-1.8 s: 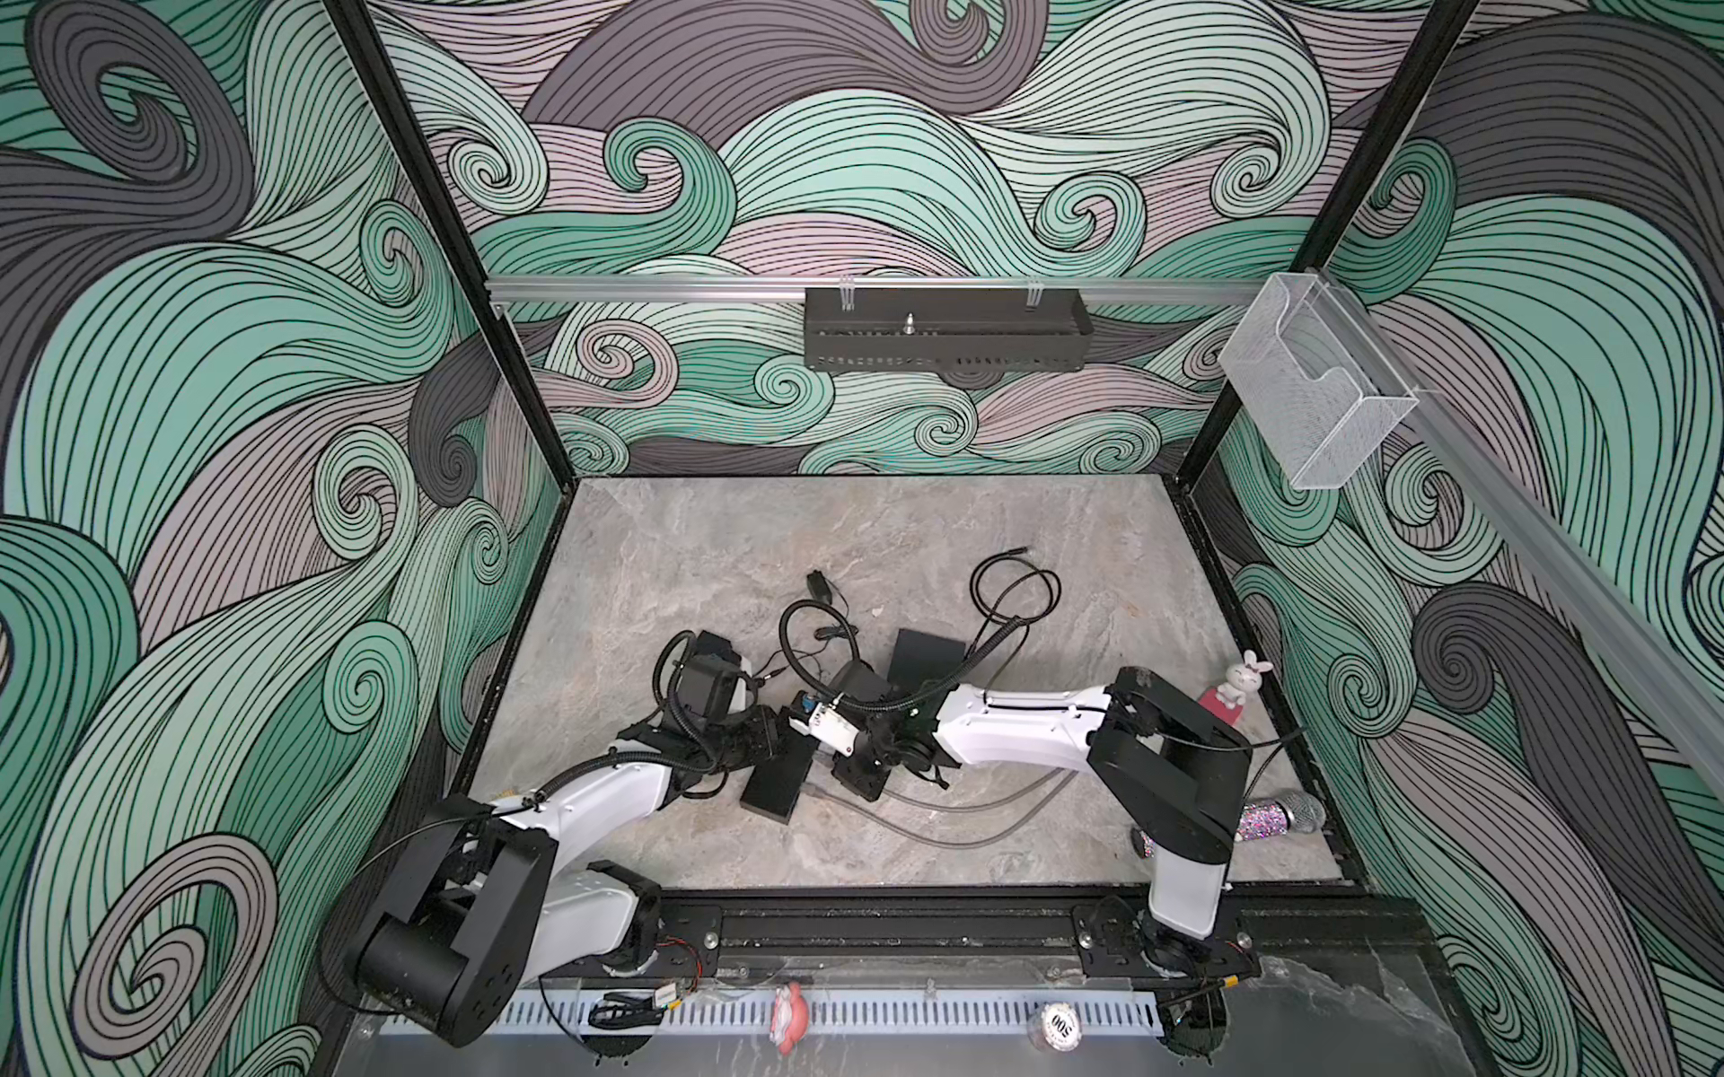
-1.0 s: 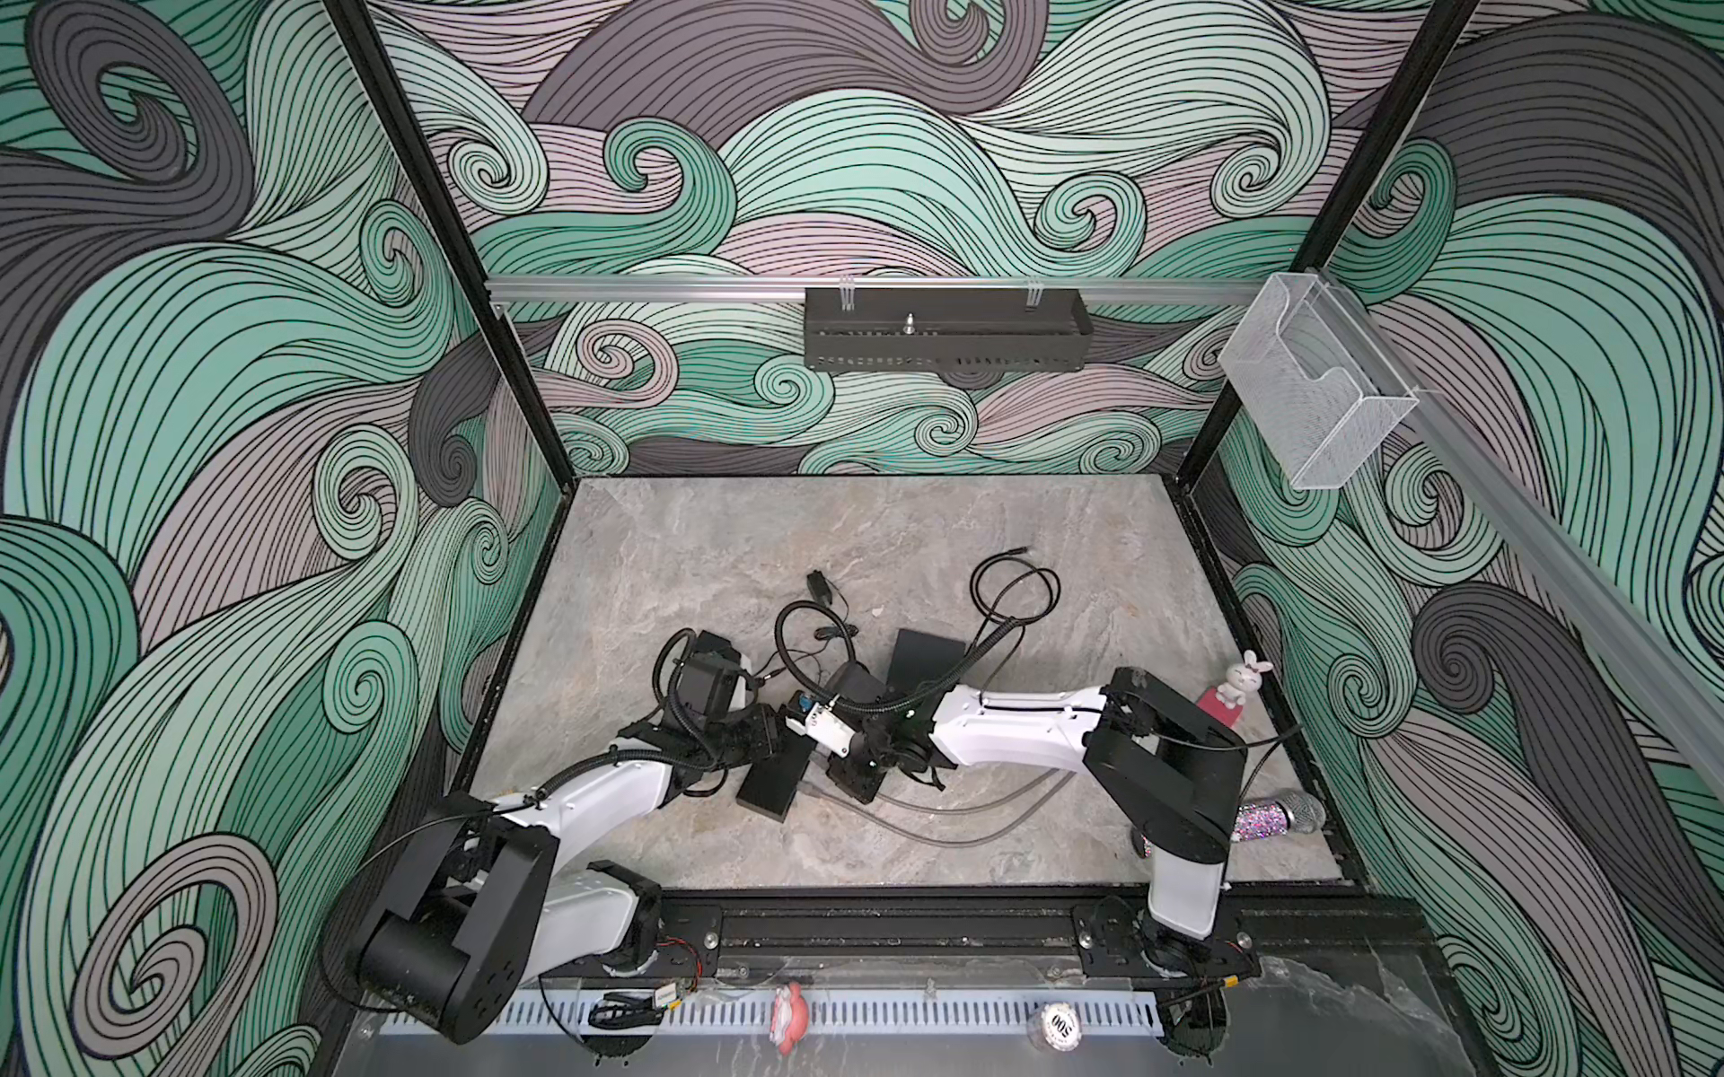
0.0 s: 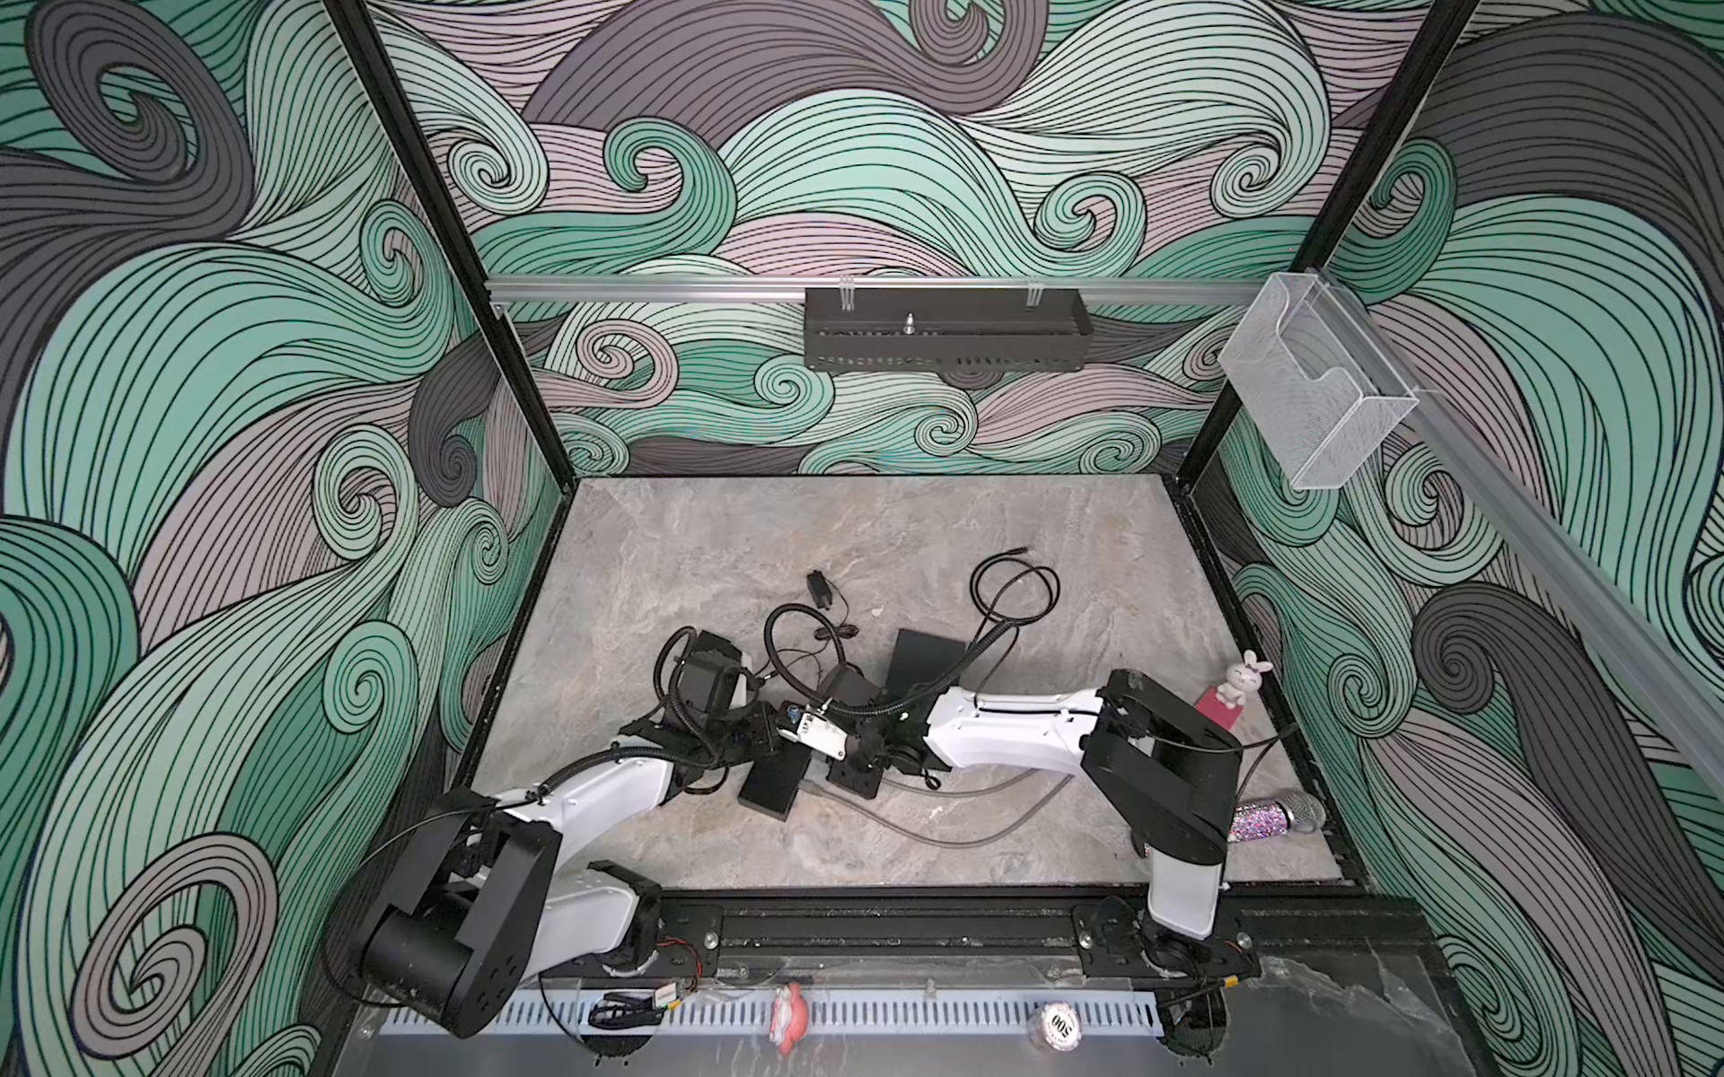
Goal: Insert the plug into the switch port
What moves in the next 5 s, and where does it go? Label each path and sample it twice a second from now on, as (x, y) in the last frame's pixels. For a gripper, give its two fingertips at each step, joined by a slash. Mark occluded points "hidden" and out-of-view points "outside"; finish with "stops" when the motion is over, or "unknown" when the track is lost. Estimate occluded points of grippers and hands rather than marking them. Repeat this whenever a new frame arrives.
small black network switch: (776, 767) (779, 765) (779, 765) (781, 765) (783, 762) (784, 759) (788, 757) (798, 757) (808, 757) stops
grey ethernet cable: (951, 819) (951, 816) (951, 816) (954, 816) (954, 813) (954, 810) (957, 807) (968, 793) (976, 785) stops

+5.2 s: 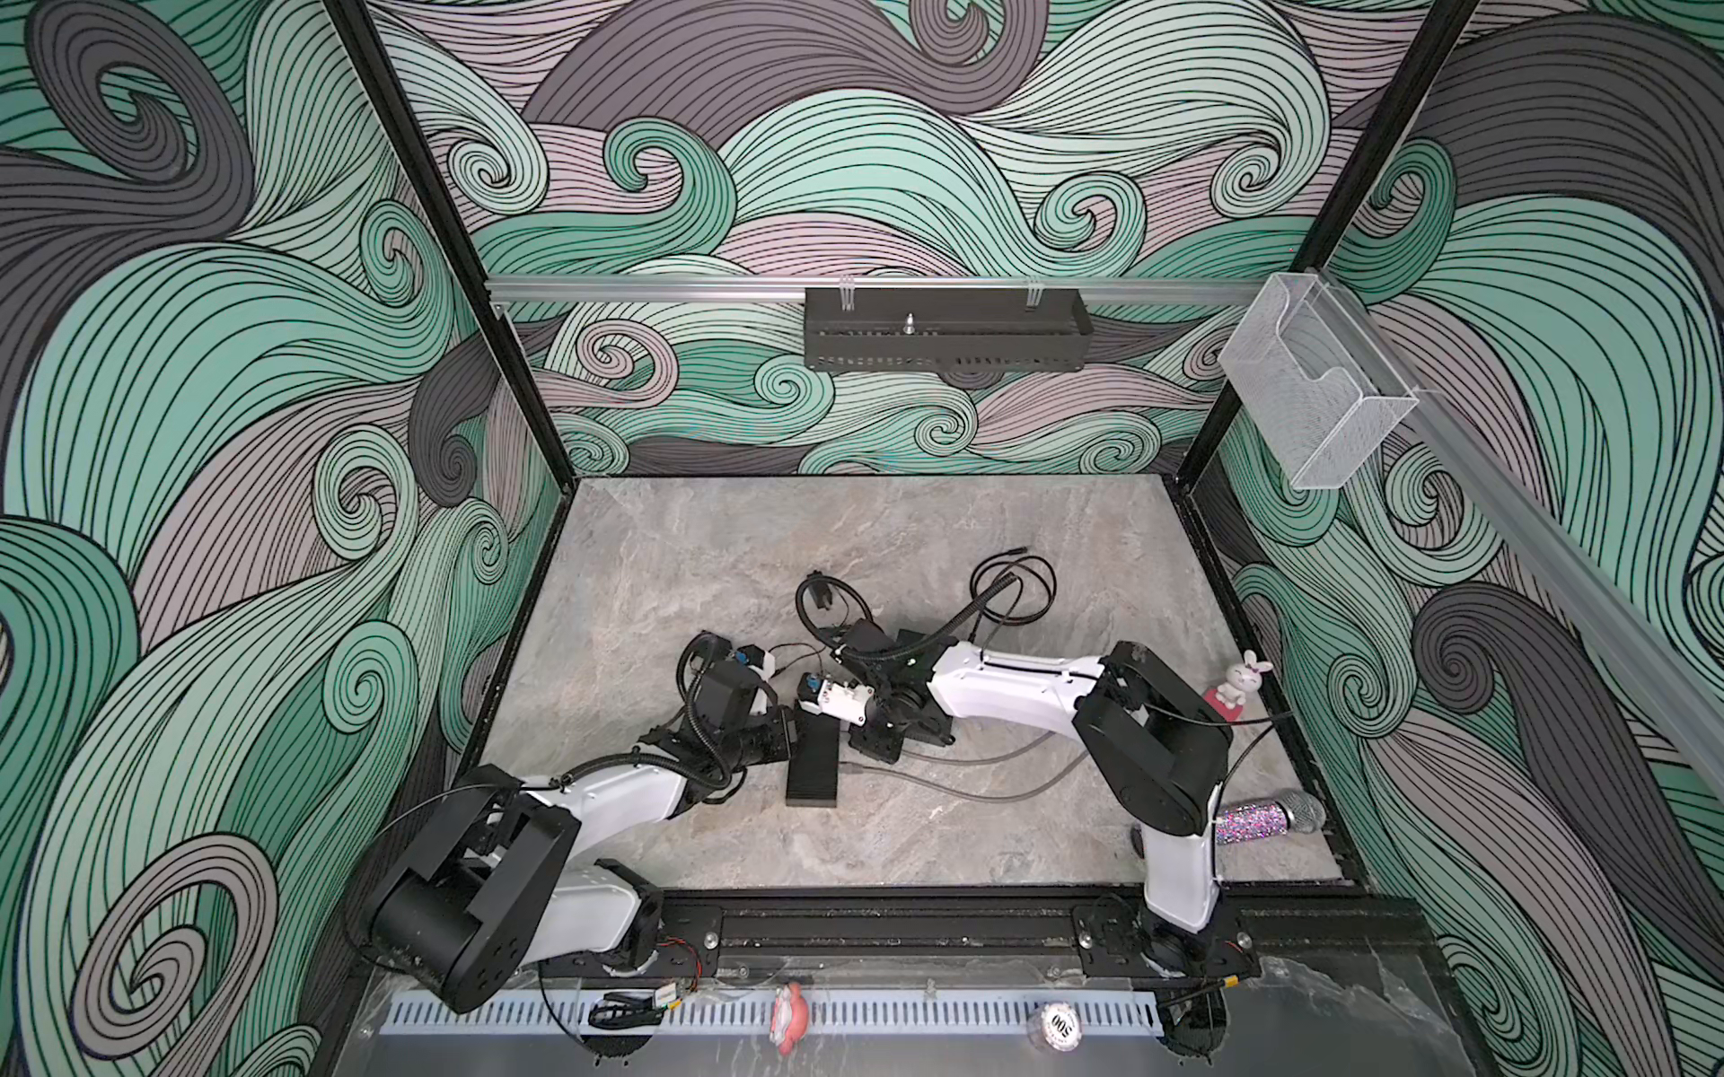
small black network switch: (814, 757) (814, 757) (814, 757) (814, 757) (814, 757) (803, 760) (793, 763) (755, 756) (714, 748) stops
grey ethernet cable: (964, 754) (964, 754) (964, 754) (964, 754) (964, 754) (960, 755) (955, 756) (932, 756) (906, 763) stops
grey ethernet cable: (978, 784) (978, 784) (978, 784) (978, 784) (978, 784) (970, 780) (962, 777) (932, 775) (900, 788) stops
robot's left gripper: (798, 737)/(812, 734) (800, 735)/(813, 733) (800, 735)/(813, 733) (799, 735)/(813, 733) (799, 734)/(813, 732) (798, 738)/(812, 736) (787, 745)/(814, 741) (730, 725)/(778, 715) (702, 711)/(749, 704) (707, 716)/(753, 712) (722, 723)/(769, 724)
robot's right gripper: (853, 744)/(855, 739) (854, 744)/(856, 739) (854, 744)/(856, 739) (853, 744)/(855, 739) (854, 744)/(854, 739) (852, 746)/(853, 741) (845, 753)/(848, 748) (793, 738)/(795, 733) (760, 743)/(763, 739) (772, 748)/(776, 744) (792, 768)/(819, 733)

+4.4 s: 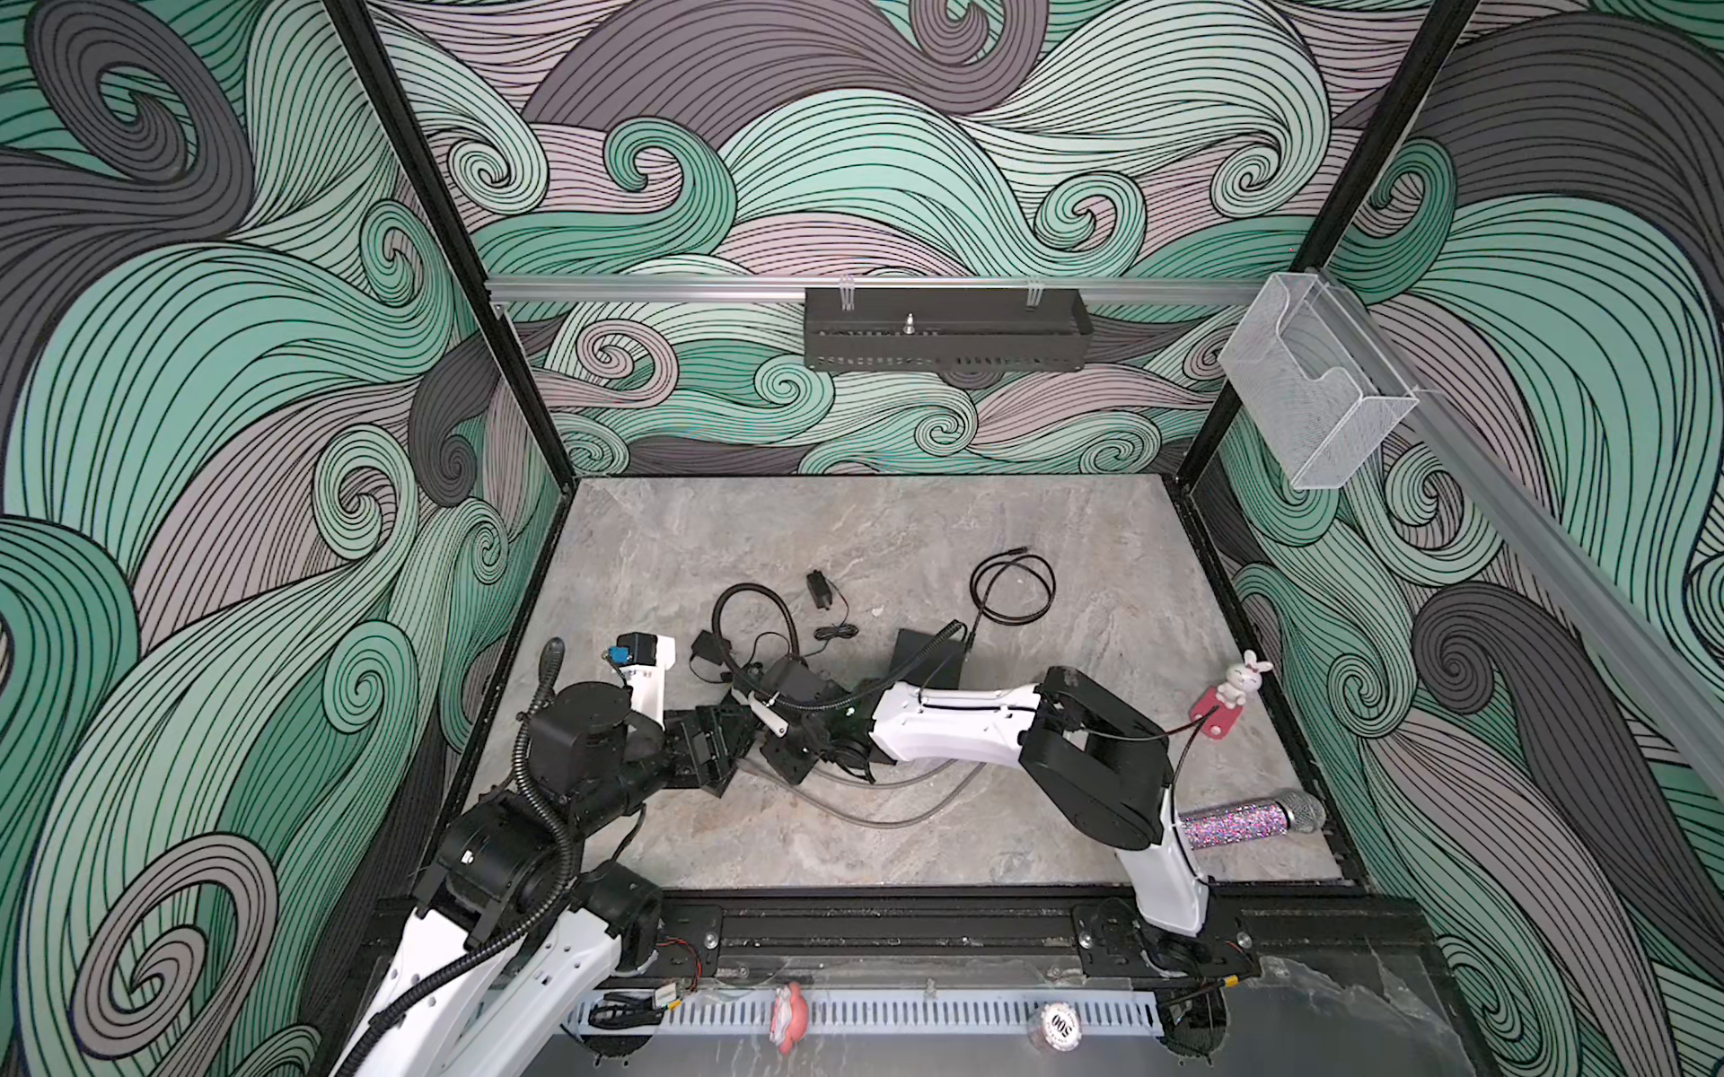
robot's left gripper: (705, 715)/(751, 711) (717, 719)/(761, 718) (724, 723)/(780, 727) (740, 712)/(793, 707) (778, 533)/(822, 519) (801, 502)/(851, 486) (773, 501)/(822, 489) (737, 527)/(784, 513) (738, 513)/(776, 494) (732, 513)/(763, 488) (731, 514)/(761, 489)
robot's right gripper: (771, 747)/(774, 743) (780, 776)/(805, 745) (886, 752)/(920, 707) (969, 787)/(1015, 738) (966, 758)/(1020, 723) (970, 749)/(1023, 732) (953, 752)/(1001, 729) (884, 650)/(924, 643) (831, 619)/(855, 615) (830, 609)/(859, 602) (854, 602)/(868, 599)

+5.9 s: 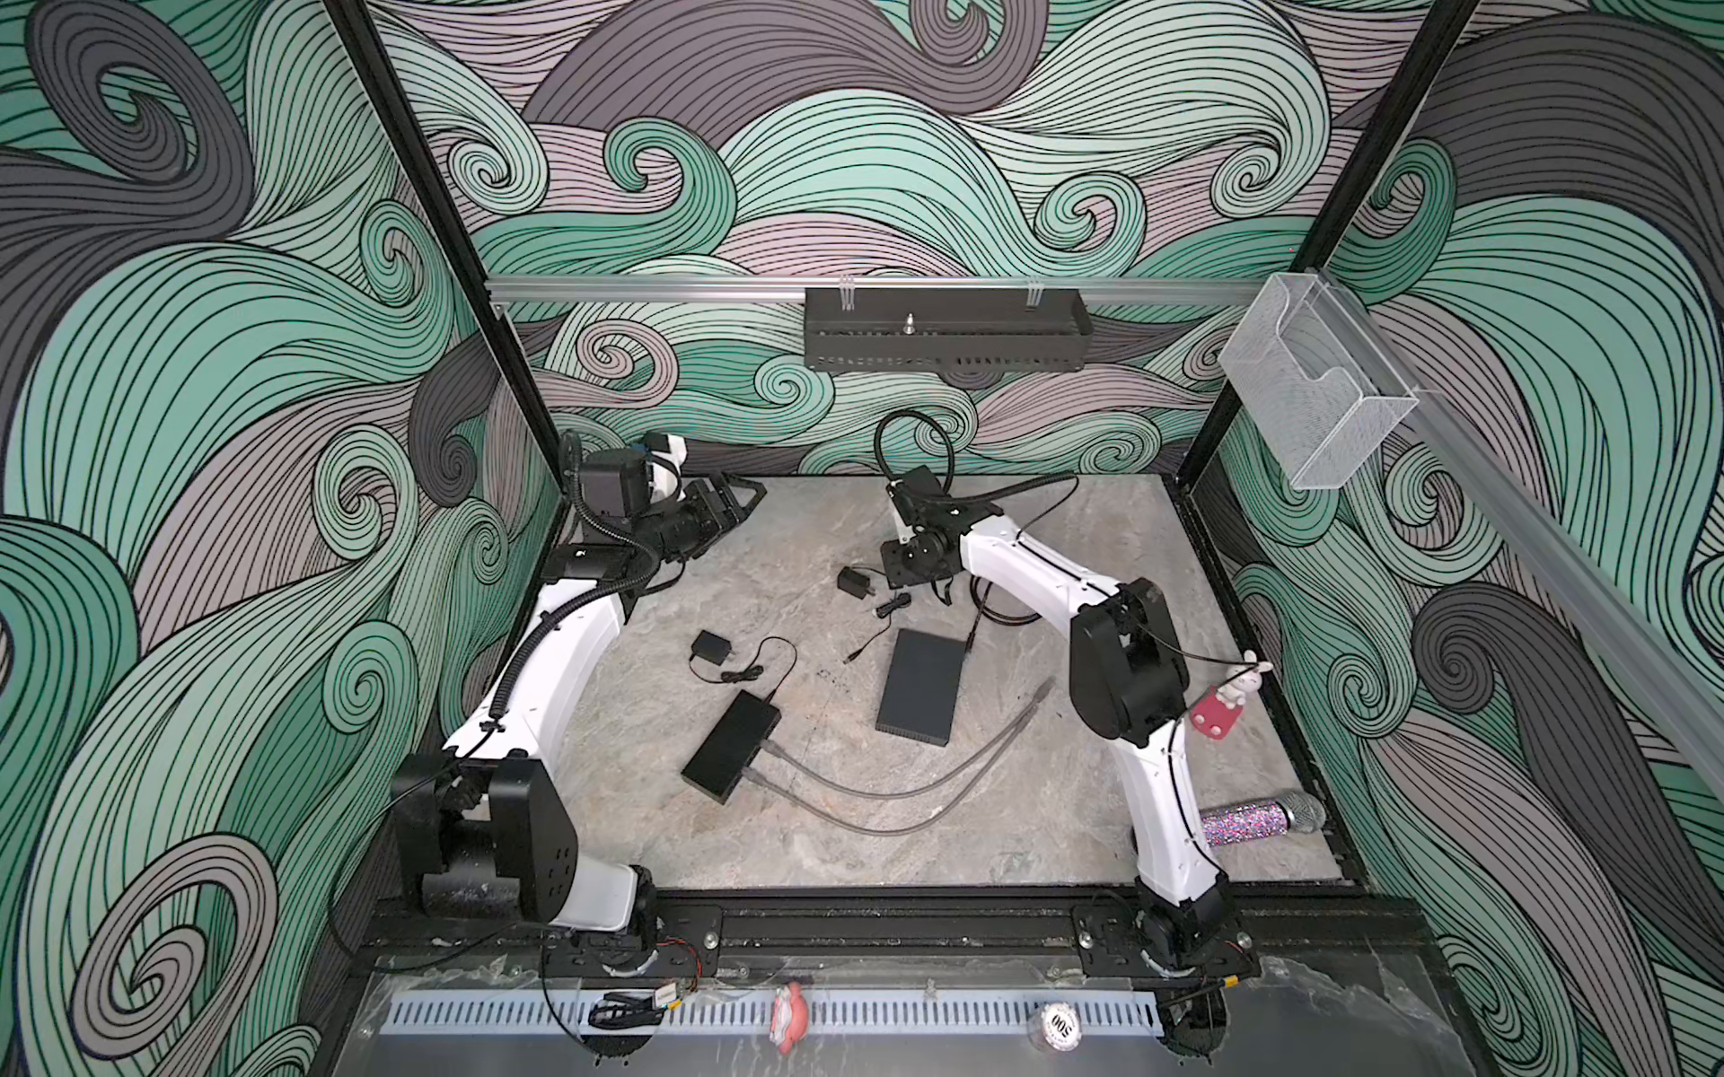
black power adapter with cord and plug: (867, 598) (864, 599) (862, 600) (862, 600) (862, 600) (879, 596) (876, 623) (873, 633) stops
robot's left gripper: (731, 514)/(761, 489) (730, 513)/(760, 489) (733, 515)/(762, 490) (733, 513)/(762, 487) (733, 513)/(762, 488) (808, 556)/(838, 550) (878, 661)/(896, 663) (888, 658)/(900, 659) (896, 657)/(898, 657) (893, 640)/(896, 639) (898, 632)/(901, 631)
robot's right gripper: (889, 573)/(918, 567) (843, 602)/(869, 604) (859, 634)/(873, 639) (862, 639)/(877, 644) (873, 634)/(874, 635) (902, 585)/(903, 586) (890, 631)/(891, 632) (885, 631)/(886, 631) (886, 629)/(896, 631) (910, 657)/(916, 656) (893, 664)/(898, 663)

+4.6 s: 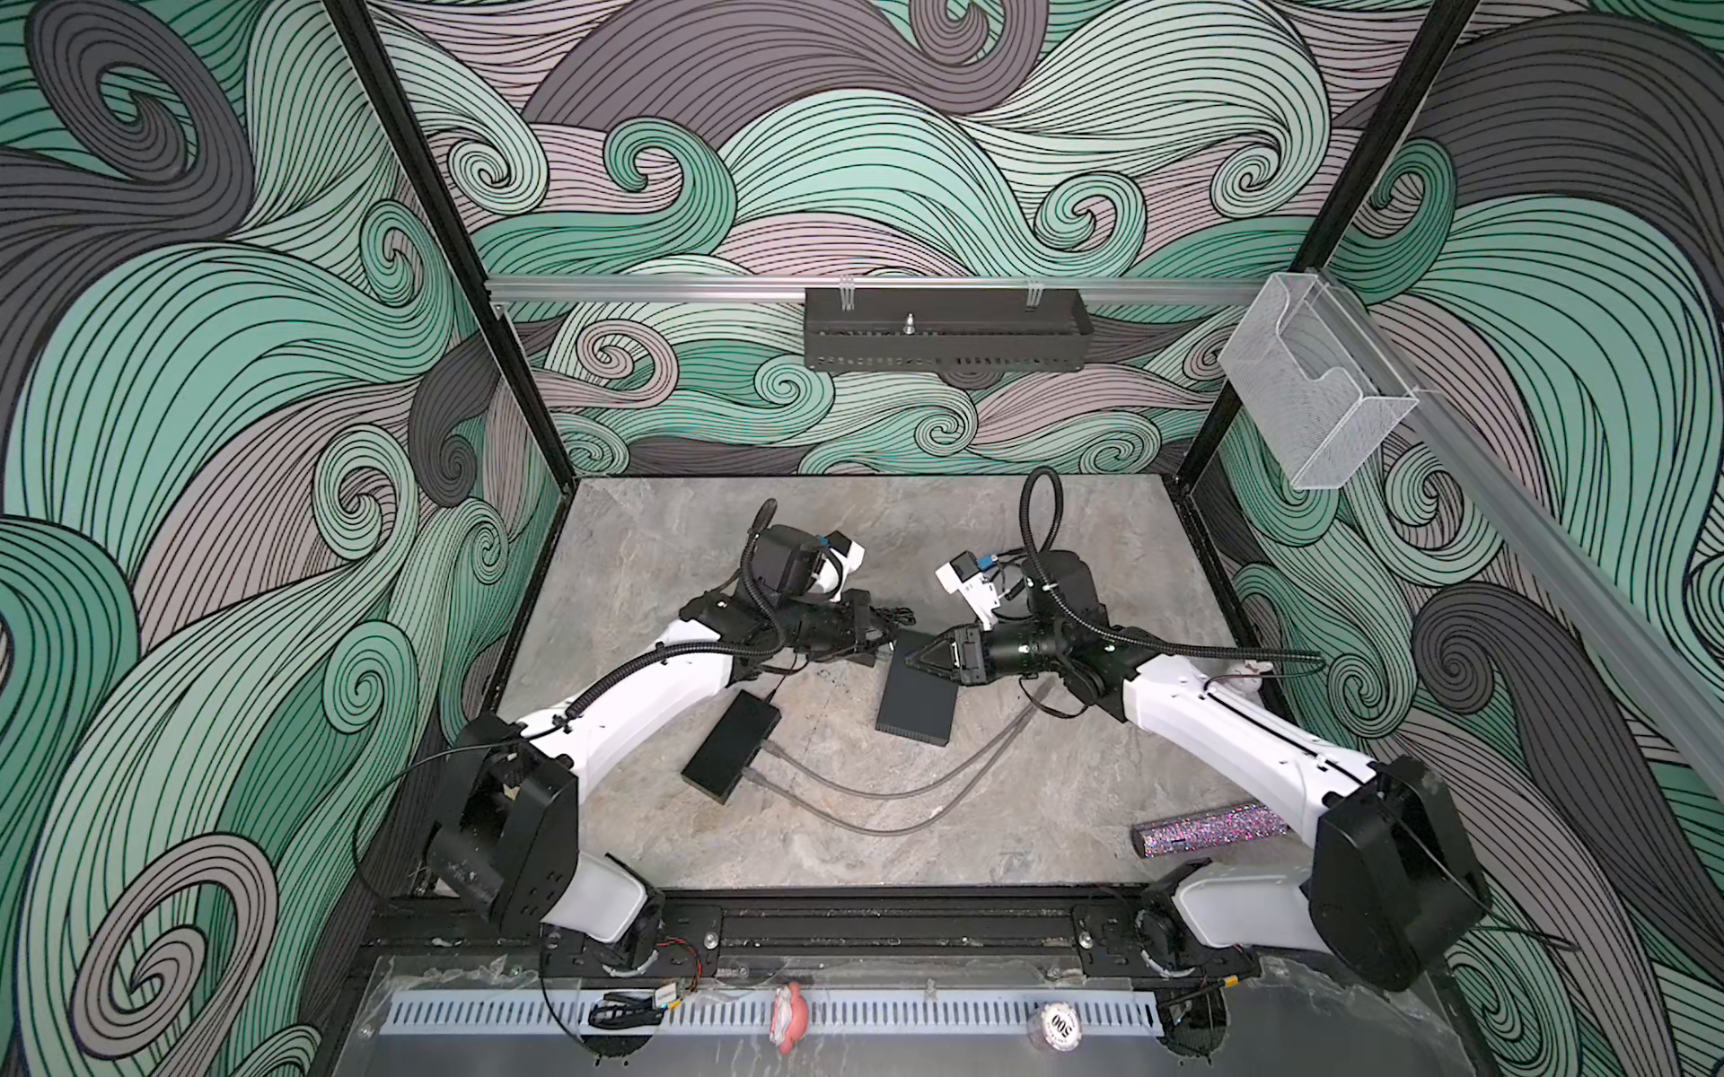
black power adapter with cord and plug: (870, 638) (870, 638) (870, 638) (870, 638) (868, 641) (860, 656) (857, 660) (848, 670) (838, 687) (835, 697) (838, 705)
robot's left gripper: (894, 635)/(897, 634) (899, 633)/(902, 631) (902, 633)/(904, 632) (903, 632)/(905, 631) (882, 633)/(916, 621) (882, 645)/(902, 634) (891, 669)/(908, 658) (877, 644)/(898, 656) (879, 696)/(867, 728) (898, 686)/(881, 716) (911, 713)/(900, 731)
robot's right gripper: (905, 661)/(911, 660) (891, 660)/(896, 659) (886, 653)/(891, 652) (888, 652)/(889, 652) (893, 661)/(893, 661) (908, 702)/(909, 702) (907, 710)/(908, 709) (914, 717)/(915, 717) (921, 733)/(922, 733) (917, 756)/(918, 756) (914, 754)/(915, 753)

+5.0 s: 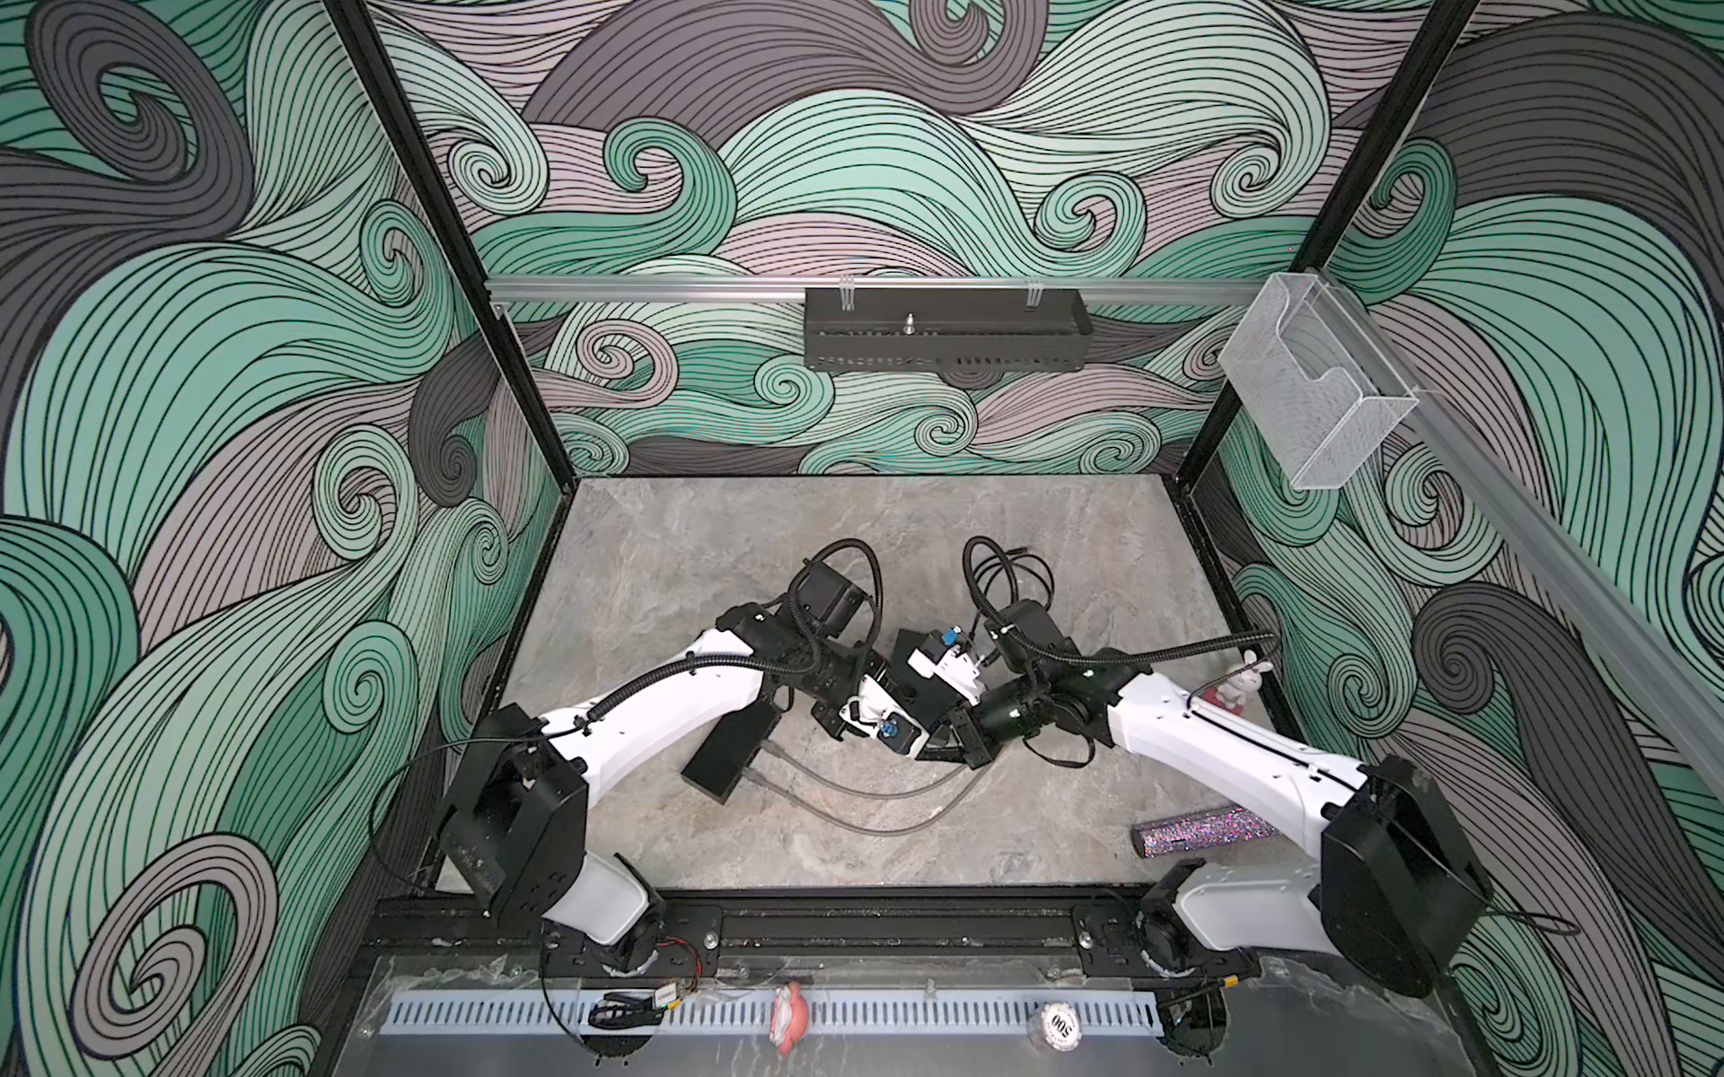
large dark grey network switch: (921, 687) (921, 687) (921, 687) (921, 687) (921, 692) (940, 695) (967, 697) stops
black power adapter with cord and plug: (838, 705) (838, 705) (836, 702) (832, 692) (835, 670) (814, 673) (825, 680) (843, 705) (863, 736) (877, 753) (880, 750)
robot's left gripper: (911, 713)/(900, 731) (913, 717)/(905, 729) (905, 725)/(903, 727) (868, 678)/(868, 680) (835, 623)/(835, 624) (825, 612)/(825, 614) (842, 628)/(842, 630) (883, 734)/(884, 736) (911, 785)/(912, 786) (928, 757)/(929, 758) (930, 748)/(931, 749)
robot's right gripper: (914, 754)/(915, 753) (912, 754)/(913, 753) (912, 755)/(912, 754) (940, 698)/(993, 686) (891, 653)/(955, 654) (908, 687)/(971, 684) (953, 704)/(1022, 700) (974, 694)/(1026, 708) (962, 680)/(1006, 696) (962, 668)/(1003, 684) (957, 665)/(995, 680)

